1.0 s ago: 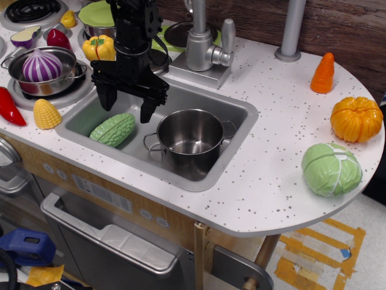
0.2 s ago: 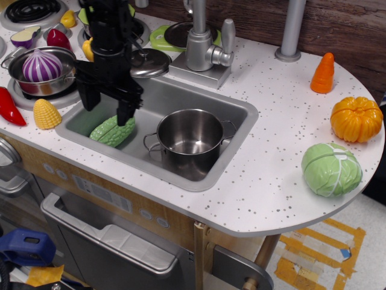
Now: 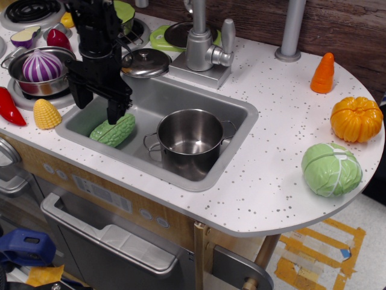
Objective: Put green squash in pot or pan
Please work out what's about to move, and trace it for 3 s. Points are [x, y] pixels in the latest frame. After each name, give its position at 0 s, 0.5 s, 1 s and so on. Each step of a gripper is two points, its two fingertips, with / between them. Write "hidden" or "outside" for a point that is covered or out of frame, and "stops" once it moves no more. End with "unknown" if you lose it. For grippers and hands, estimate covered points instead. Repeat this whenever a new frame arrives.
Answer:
bumpy green squash: [113, 130] [113, 130] [114, 130] [116, 129] [116, 129] stops
black gripper: [81, 108]/[112, 124] [83, 121]/[114, 139] [90, 128]/[120, 144] [96, 131]/[125, 143] [98, 129]/[128, 141] [101, 142]/[129, 152] [97, 142]/[125, 152]

